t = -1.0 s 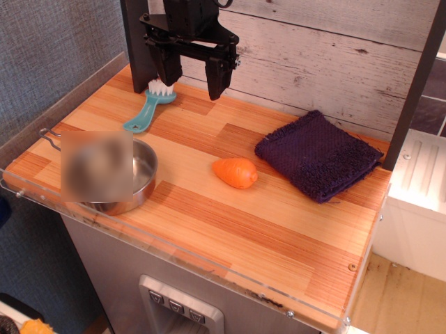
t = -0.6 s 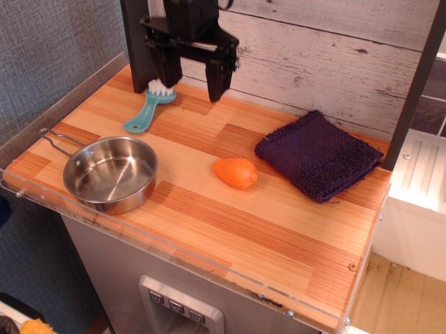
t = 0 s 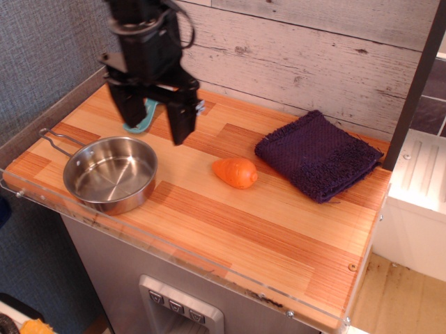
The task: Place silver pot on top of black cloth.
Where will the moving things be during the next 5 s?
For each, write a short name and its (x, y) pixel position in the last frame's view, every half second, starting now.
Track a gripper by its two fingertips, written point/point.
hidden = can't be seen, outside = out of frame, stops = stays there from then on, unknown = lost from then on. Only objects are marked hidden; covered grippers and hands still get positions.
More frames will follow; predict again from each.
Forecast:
silver pot: (109, 174) (110, 174) (111, 175) (112, 177) (129, 149) (209, 110) (277, 110) (304, 136) (316, 139) (318, 140) (320, 141)
black robot gripper: (133, 127)/(178, 145) (119, 171)/(161, 188) (131, 193)/(163, 207) (139, 203)/(154, 211) (158, 164)/(169, 169) (239, 126)/(251, 132) (308, 129)/(319, 134) (334, 154)/(346, 160) (344, 161)/(358, 168) (276, 135)/(306, 147) (209, 110)/(253, 127)

